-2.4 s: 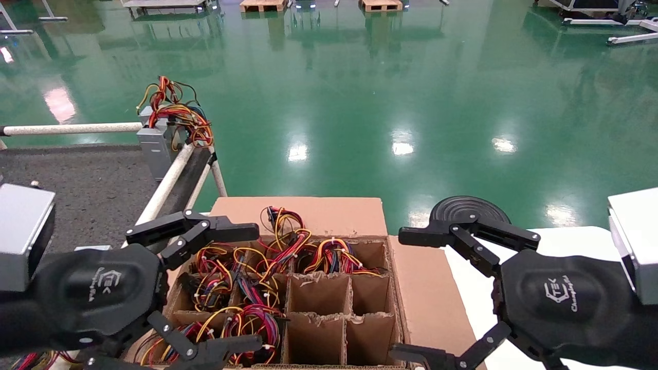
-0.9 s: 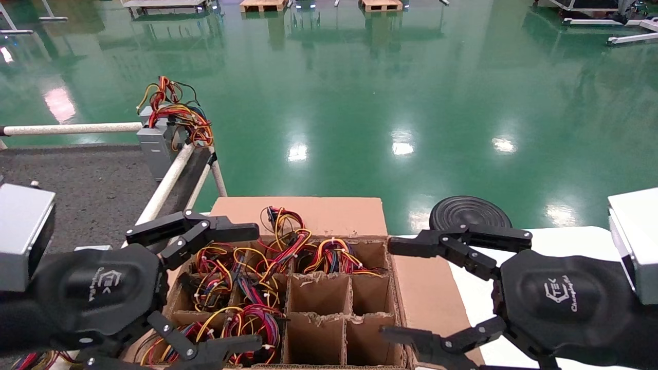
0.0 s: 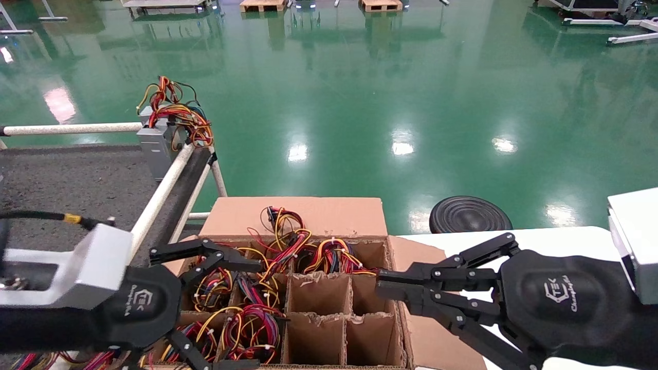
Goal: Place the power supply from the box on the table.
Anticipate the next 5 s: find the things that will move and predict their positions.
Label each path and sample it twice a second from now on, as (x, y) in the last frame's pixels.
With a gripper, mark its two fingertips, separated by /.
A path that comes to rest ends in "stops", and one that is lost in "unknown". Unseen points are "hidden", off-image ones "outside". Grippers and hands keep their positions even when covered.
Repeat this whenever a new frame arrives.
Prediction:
robot's left gripper: (257, 363)/(261, 283) outside/(250, 303) outside/(238, 317) outside/(240, 321) outside/(244, 313) (231, 357)/(251, 302) (238, 361)/(257, 305) (240, 368)/(260, 312) (241, 367)/(259, 315) (246, 359)/(258, 321) (249, 343)/(254, 327)

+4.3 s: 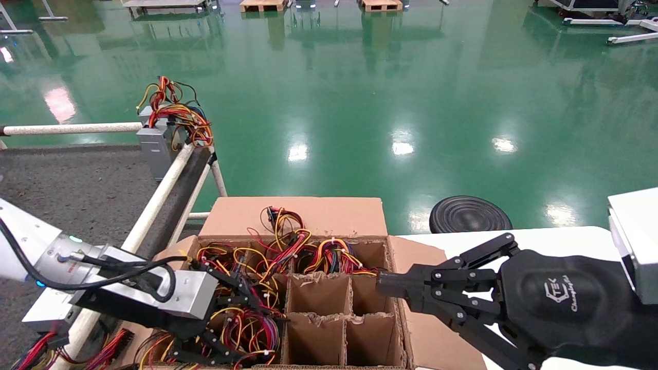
gray power supply with colored cables: (252, 343) (252, 343) (251, 342) (252, 328) (263, 285) (273, 211) (245, 164) (189, 169) (157, 186) (144, 197) (122, 187)
robot's left gripper: (243, 363)/(259, 318) (249, 350)/(257, 327) (246, 327)/(248, 320) (248, 289)/(249, 285) (264, 205)/(265, 201) (263, 97)/(263, 92) (212, 40)/(212, 35) (154, 57)/(153, 53) (125, 85)/(124, 81) (103, 109)/(103, 105) (79, 96)/(78, 93)

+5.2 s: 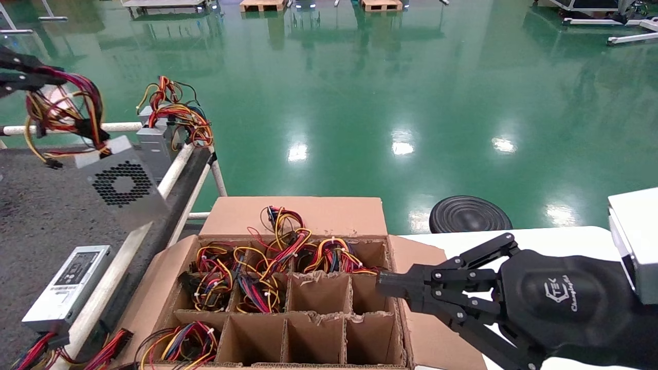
gray power supply with colored cables: (116, 175) (88, 181) (68, 195) (68, 202) (71, 201) (70, 198) (74, 183) (84, 188) (95, 205) stops
robot's left gripper: (65, 88)/(64, 84) (34, 84)/(33, 81) (15, 106)/(14, 103) (11, 128)/(10, 125) (13, 126)/(12, 123) (18, 114)/(17, 111) (23, 97)/(22, 94) (43, 113)/(42, 111) (79, 148)/(78, 146) (96, 156)/(96, 153) (97, 157)/(96, 153)

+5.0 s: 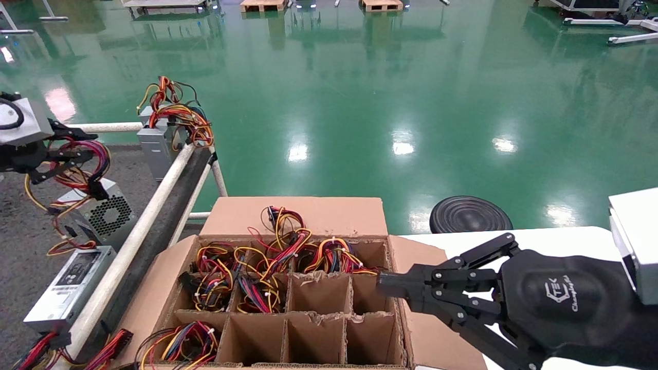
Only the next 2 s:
robot's left gripper: (97, 157)/(96, 153) (98, 168)/(92, 153) (98, 191)/(87, 159) (94, 208)/(82, 164) (126, 205)/(117, 157)

